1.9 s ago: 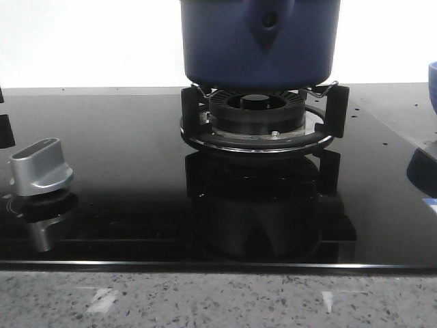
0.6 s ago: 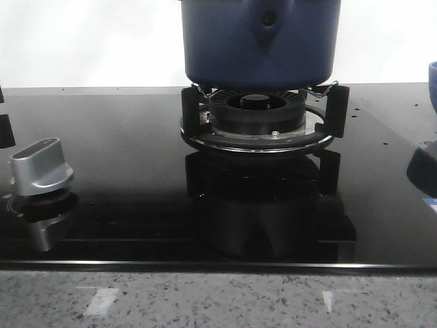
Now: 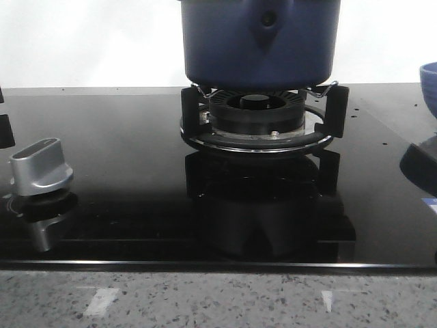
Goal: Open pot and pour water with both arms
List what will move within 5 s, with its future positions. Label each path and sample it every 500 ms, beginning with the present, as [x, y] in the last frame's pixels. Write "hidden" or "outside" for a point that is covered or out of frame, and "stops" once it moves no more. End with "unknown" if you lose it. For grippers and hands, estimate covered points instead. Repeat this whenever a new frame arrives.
blue bowl: [430, 87] [430, 20] hidden hidden hidden hidden hidden hidden hidden hidden hidden

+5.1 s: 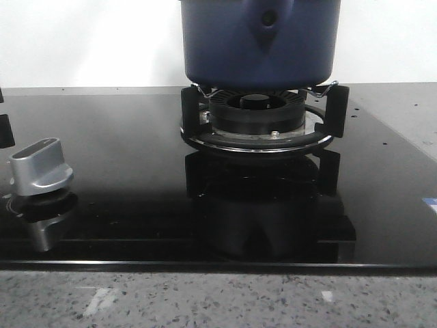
blue bowl: hidden [431, 43] [432, 63] [433, 81] [434, 87] stops

